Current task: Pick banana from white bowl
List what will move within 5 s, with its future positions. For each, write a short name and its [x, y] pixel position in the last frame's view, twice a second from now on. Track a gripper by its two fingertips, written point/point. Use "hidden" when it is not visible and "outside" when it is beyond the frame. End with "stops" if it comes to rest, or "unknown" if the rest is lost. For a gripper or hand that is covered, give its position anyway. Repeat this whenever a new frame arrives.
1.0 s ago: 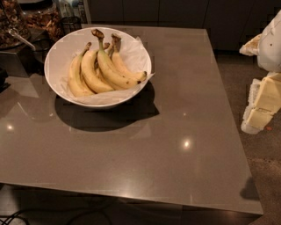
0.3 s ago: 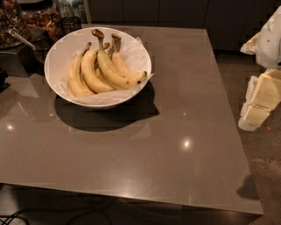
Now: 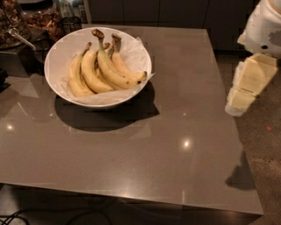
robot gripper: [233, 112]/[239, 42] [210, 96]/[229, 41] [199, 96]/[218, 42] [173, 100]/[191, 45] [159, 98]/[176, 43] [143, 93]/[163, 41] [126, 91]/[144, 43] [120, 89]/[138, 43] [105, 87]/[125, 45] [104, 83]/[125, 48] [103, 80]/[125, 51]

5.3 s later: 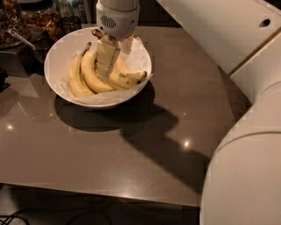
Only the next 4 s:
yellow banana with long stem: [112, 69] [112, 69] [112, 69] [112, 69] [111, 69] [110, 70] [110, 69] [111, 58] [115, 54]
robot gripper: [102, 78]/[126, 53] [102, 79]/[123, 58] [102, 80]/[122, 62] [103, 80]/[120, 64] [105, 81]/[119, 67] [107, 81]/[118, 69] [108, 80]/[118, 69] [111, 71]/[121, 59] [116, 69]/[126, 56]

